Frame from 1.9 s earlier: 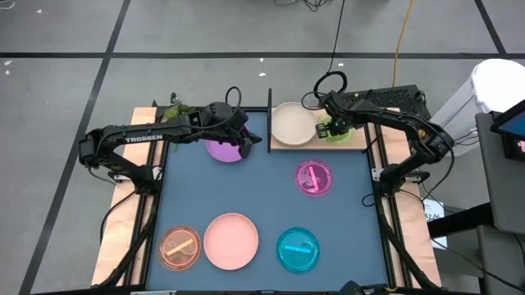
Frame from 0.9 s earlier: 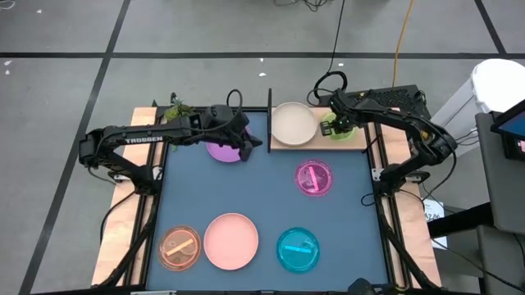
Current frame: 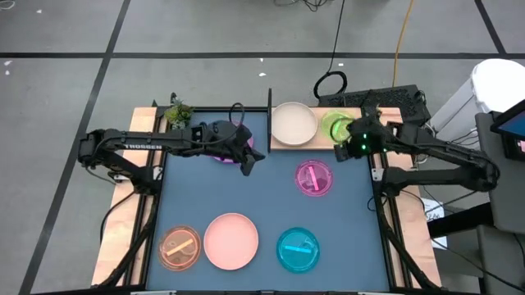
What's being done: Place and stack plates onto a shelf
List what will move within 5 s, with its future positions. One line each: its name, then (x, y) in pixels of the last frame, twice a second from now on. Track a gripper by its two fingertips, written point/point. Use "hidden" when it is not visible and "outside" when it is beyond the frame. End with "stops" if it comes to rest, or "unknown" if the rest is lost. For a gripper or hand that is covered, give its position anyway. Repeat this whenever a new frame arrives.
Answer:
translucent magenta plate: (313, 178) (313, 178) (313, 178) (313, 178) (313, 178) (313, 178) (304, 185) (294, 186) (291, 173) (293, 153) (299, 140)
robot's left gripper: (264, 157)/(264, 157) (262, 171)/(262, 171) (248, 170)/(248, 170) (239, 173)/(239, 173) (239, 176)/(239, 176) (239, 176)/(239, 176) (239, 174)/(239, 175) (239, 175)/(239, 175) (236, 160)/(236, 160) (231, 143)/(231, 143) (231, 142)/(231, 142)
robot's right gripper: (335, 152)/(335, 152) (321, 178)/(321, 178) (330, 188)/(332, 188) (322, 189)/(330, 190) (320, 188)/(327, 190) (323, 187)/(327, 189) (322, 190)/(322, 190) (312, 188)/(312, 188) (309, 179)/(309, 179) (313, 156)/(313, 156) (321, 138)/(321, 138)

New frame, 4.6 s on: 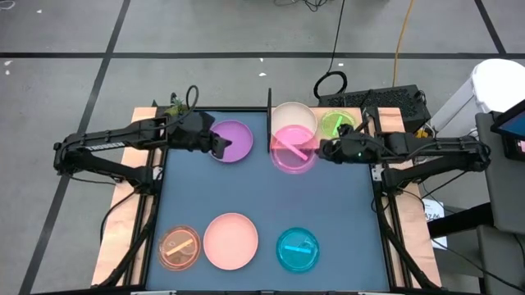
translucent magenta plate: (294, 149) (300, 138) (307, 127) (313, 121) (319, 122) (325, 124) (334, 122) (338, 121) (342, 120) stops
robot's right gripper: (315, 151)/(315, 151) (322, 134)/(322, 134) (327, 130)/(327, 130) (326, 136)/(326, 136) (330, 137)/(330, 137) (336, 140)/(336, 140) (343, 137)/(343, 137) (347, 135)/(347, 135) stops

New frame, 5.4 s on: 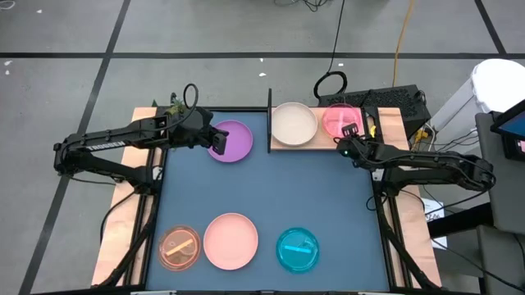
robot's left gripper: (229, 133)/(229, 133) (229, 133)/(229, 133) (228, 133)/(228, 133) (228, 133)/(228, 133) (227, 137)/(228, 137) (225, 155)/(225, 155) (224, 174)/(224, 174) (217, 186)/(221, 188) (211, 200)/(216, 203) (212, 205)/(218, 213) (218, 209)/(222, 219)
robot's right gripper: (348, 136)/(348, 136) (348, 136)/(348, 136) (348, 136)/(348, 136) (347, 133)/(348, 137) (344, 132)/(345, 136) (332, 141)/(334, 145) (328, 145)/(329, 147) (322, 158)/(323, 159) (315, 175)/(317, 176) (313, 180)/(314, 180) (313, 180)/(314, 180)

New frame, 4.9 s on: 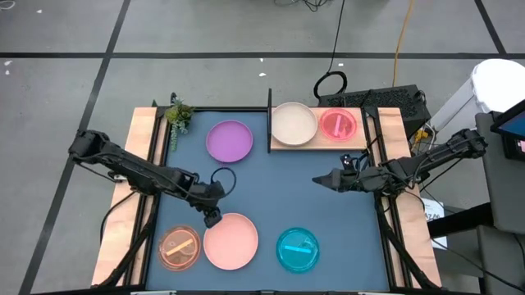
large light pink plate: (231, 241) (231, 241) (232, 243) (238, 239) (246, 219) (253, 191) (262, 160) (264, 149) (263, 144) stops
robot's left gripper: (216, 208)/(220, 218) (222, 215)/(226, 225) (223, 220)/(225, 224) (227, 219)/(227, 219) (232, 199)/(232, 199) (239, 171)/(240, 171) (242, 146)/(242, 146) (242, 138)/(242, 138) (240, 134)/(241, 134) (240, 136)/(240, 136) (241, 138)/(242, 139)
robot's right gripper: (313, 180)/(314, 180) (313, 180)/(314, 181) (313, 180)/(314, 180) (312, 181)/(314, 181) (304, 176)/(305, 176) (299, 170)/(301, 168) (295, 153)/(298, 148) (289, 142)/(293, 137) (288, 135)/(292, 129) stops

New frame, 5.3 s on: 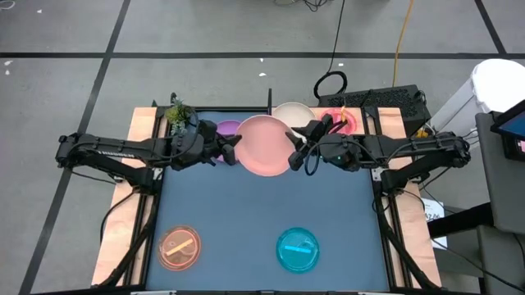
large light pink plate: (264, 145) (265, 143) (268, 143) (282, 143) (291, 135) (300, 126) (307, 117) (309, 109) (303, 109) (295, 117) (292, 122)
robot's left gripper: (241, 136)/(242, 136) (241, 135)/(242, 136) (242, 135)/(246, 139) (230, 119)/(238, 123) (225, 122)/(232, 128) (221, 131)/(229, 137) (222, 144)/(229, 149) stops
robot's right gripper: (287, 131)/(291, 127) (290, 126)/(290, 126) (292, 125)/(292, 125) (308, 126)/(308, 126) (325, 136)/(325, 136) (326, 134)/(326, 134) (326, 119)/(326, 119) (332, 109)/(332, 109) (327, 114)/(327, 114) (316, 119)/(316, 119) (313, 122)/(315, 122)

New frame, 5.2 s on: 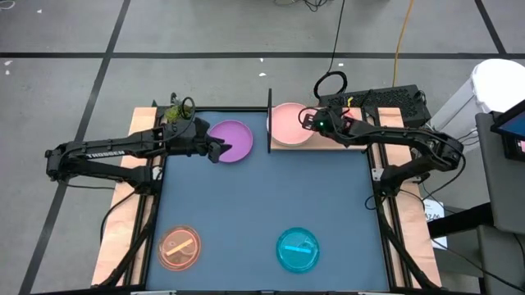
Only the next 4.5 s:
robot's left gripper: (225, 141)/(232, 146) (226, 146)/(233, 152) (227, 152)/(233, 159) (225, 167)/(230, 174) (224, 175)/(229, 181) (223, 184)/(230, 190) (228, 191)/(234, 198) stops
robot's right gripper: (313, 120)/(317, 122) (319, 118)/(324, 119) (310, 134)/(314, 133) (320, 184)/(323, 182) (325, 210)/(328, 207) (314, 231)/(316, 229) (313, 234)/(318, 230) (312, 240)/(318, 235) (310, 242)/(315, 237) (311, 245)/(313, 243)

